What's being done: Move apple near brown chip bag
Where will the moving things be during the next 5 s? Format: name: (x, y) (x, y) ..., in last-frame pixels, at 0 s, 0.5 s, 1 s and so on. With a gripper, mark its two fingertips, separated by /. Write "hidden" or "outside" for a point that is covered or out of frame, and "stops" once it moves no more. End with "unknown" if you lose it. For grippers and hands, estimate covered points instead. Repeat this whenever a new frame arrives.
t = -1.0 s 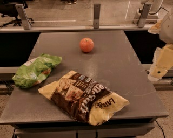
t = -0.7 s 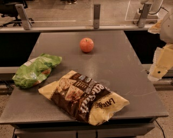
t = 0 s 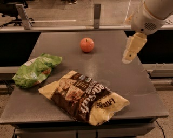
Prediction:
red apple: (87, 45) (87, 45) (87, 45) (87, 45) (87, 45) (87, 45) (86, 46) (86, 45) (85, 46) (84, 54) (84, 58)
robot gripper: (126, 62)/(124, 23) (107, 54)/(110, 20) (96, 50)/(101, 23) (91, 51)/(94, 28) (87, 53)/(89, 33) (85, 54)/(86, 38) (84, 53)/(84, 42) (85, 53)/(85, 42) (85, 54)/(84, 42) (84, 62)/(83, 49) (84, 67)/(83, 54)

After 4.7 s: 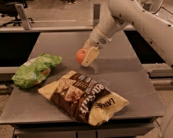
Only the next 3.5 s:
red apple: (84, 56) (84, 59) (83, 62) (83, 64) stops
robot gripper: (84, 65)/(83, 52) (84, 68)/(83, 55) (84, 71)/(82, 57) (85, 74)/(82, 58) (89, 74)/(82, 54) (92, 75)/(82, 50) (99, 70)/(87, 42) (105, 65)/(92, 35)

